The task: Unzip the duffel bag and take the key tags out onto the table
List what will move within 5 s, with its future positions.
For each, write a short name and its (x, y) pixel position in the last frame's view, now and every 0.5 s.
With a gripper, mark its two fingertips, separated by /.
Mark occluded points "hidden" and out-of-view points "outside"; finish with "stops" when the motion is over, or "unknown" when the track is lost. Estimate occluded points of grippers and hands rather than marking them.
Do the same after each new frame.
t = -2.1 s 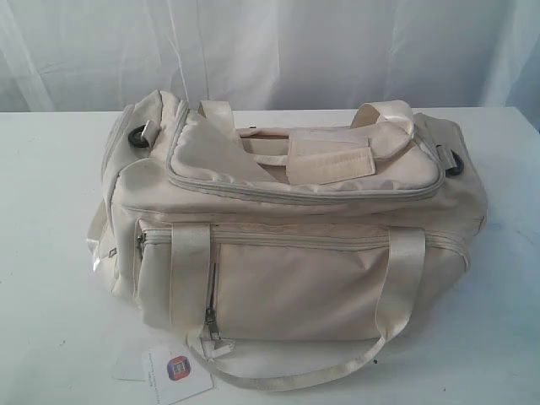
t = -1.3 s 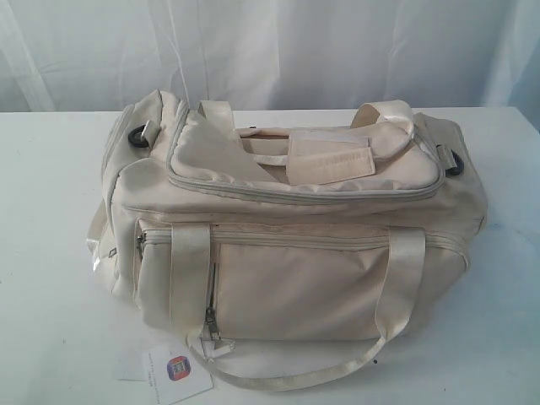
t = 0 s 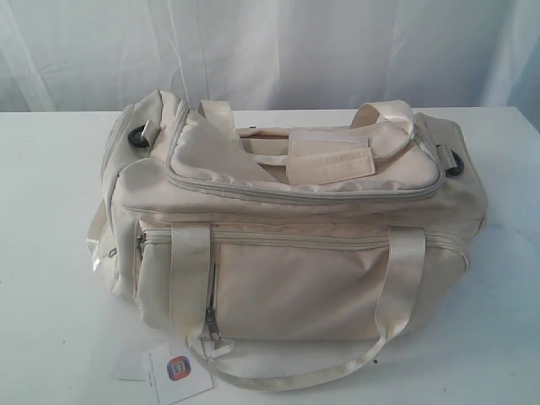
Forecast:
beige duffel bag: (285, 228) (285, 228) (285, 228) (285, 228) (285, 228) (285, 228) (285, 228) (280, 235) (274, 243) (278, 237) (278, 237)
robot's left gripper: outside outside outside outside outside (42, 187)/(44, 189) (306, 154)/(323, 173) (335, 211)/(355, 240) (293, 273)/(296, 280) (345, 122)/(396, 163) (354, 129)/(405, 158)
robot's right gripper: outside outside outside outside (452, 53)/(452, 53) (411, 102)/(445, 101) (447, 92)/(485, 85) (450, 83)/(487, 76) (446, 88)/(483, 82) stops

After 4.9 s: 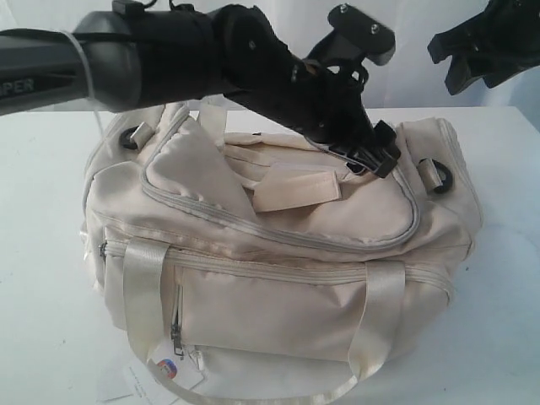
robot's left gripper: (354, 123)/(403, 153) (368, 121)/(394, 129) (355, 74)/(359, 75) (337, 30)/(341, 31) (336, 35)/(340, 37) (336, 36)/(340, 38) (336, 37)/(340, 39) (334, 40)/(338, 42) (332, 59)/(336, 60) (333, 87)/(337, 89) (333, 87)/(337, 89)
robot's right gripper: (447, 91)/(484, 84) (447, 91)/(484, 84) (447, 91)/(484, 85) (375, 67)/(414, 70) (358, 113)/(398, 115) (355, 120)/(383, 124) (357, 130)/(392, 134) (352, 123)/(371, 127) (352, 111)/(372, 116) (363, 123)/(383, 126) (370, 118)/(390, 121)

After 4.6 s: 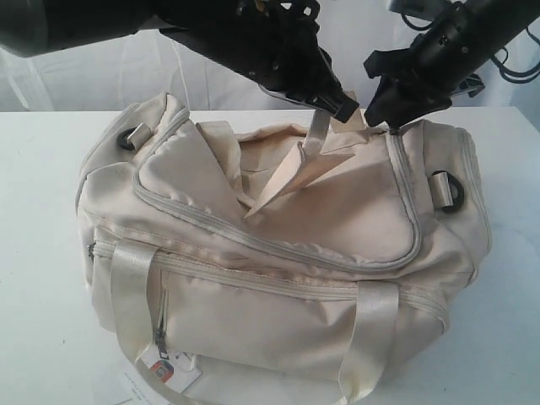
robot's right gripper: (366, 123)/(386, 126) (372, 114)/(392, 116) (383, 124)/(399, 125) (384, 85)/(411, 86) (346, 126)/(382, 125) (353, 150)/(385, 147) (365, 119)/(387, 116) (377, 113)/(400, 111) (388, 127)/(412, 124) (392, 138)/(418, 136) (403, 145)/(429, 143)

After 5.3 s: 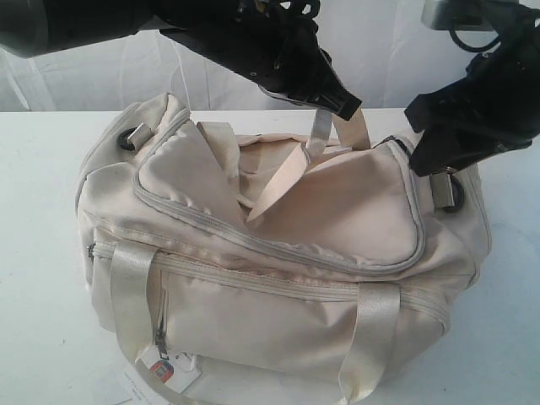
beige duffel bag: (278, 246) (278, 246) (276, 246) (265, 248) stops
robot's left gripper: (333, 89)/(337, 90) (333, 89)/(337, 90) (332, 92)/(336, 94) (332, 95)/(335, 96) (302, 82)/(356, 105) (255, 69)/(305, 99) (333, 235)/(375, 277) (368, 304)/(440, 326) (370, 290)/(434, 320) (384, 316)/(406, 327) (387, 304)/(395, 309)
robot's right gripper: (413, 168)/(440, 165) (424, 223)/(452, 220) (378, 281)/(402, 280) (329, 309)/(352, 305) (321, 320)/(359, 312) (351, 271)/(395, 255) (440, 192)/(499, 174) (457, 183)/(518, 165) stops

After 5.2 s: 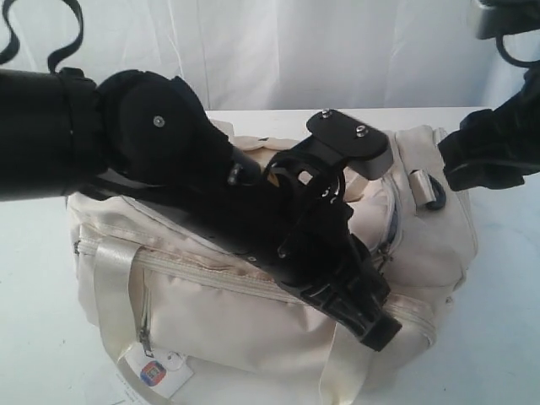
beige duffel bag: (267, 248) (265, 248) (265, 248) (266, 248) (269, 249) (276, 248) stops
robot's left gripper: (383, 290)/(390, 296) (369, 294)/(377, 301) (367, 295)/(375, 302) (364, 301)/(372, 307) (324, 309)/(330, 316) (240, 282)/(245, 288) (145, 223)/(150, 230) (90, 180)/(96, 188) (92, 196)/(98, 203) (113, 212)/(119, 219) (104, 214)/(109, 220)
robot's right gripper: (451, 180)/(514, 165) (404, 151)/(465, 156) (358, 196)/(413, 219) (361, 230)/(370, 234) (400, 227)/(404, 228) (445, 224)/(449, 225) (448, 220)/(452, 220) (448, 220)/(452, 221) (419, 175)/(461, 178) (338, 120)/(362, 118) (294, 166)/(312, 146)

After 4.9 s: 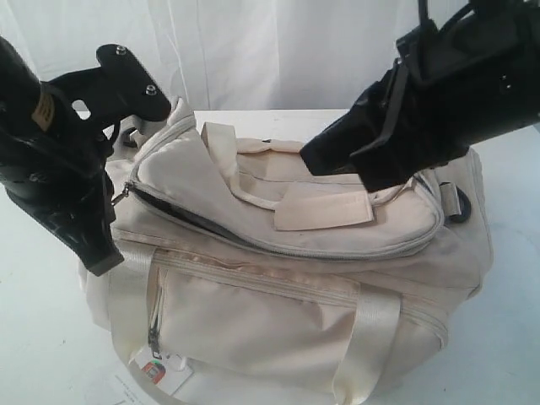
robot's left gripper: (103, 212)/(109, 218) (101, 216)/(107, 222) (101, 207)/(106, 214) (101, 207)/(106, 213) (106, 197)/(111, 203) (117, 166)/(122, 172) (110, 143)/(116, 149) (129, 127)/(135, 132) (145, 130)/(151, 134) (108, 143)/(113, 148) (117, 149)/(122, 155)
robot's right gripper: (305, 162)/(324, 146) (247, 192)/(265, 166) (159, 245)/(185, 198) (204, 248)/(225, 206) (222, 234)/(224, 230) (223, 237)/(224, 233) (225, 253)/(227, 250) (227, 254)/(228, 251) (230, 256)/(231, 253) (219, 267)/(242, 231) (145, 202)/(178, 162)

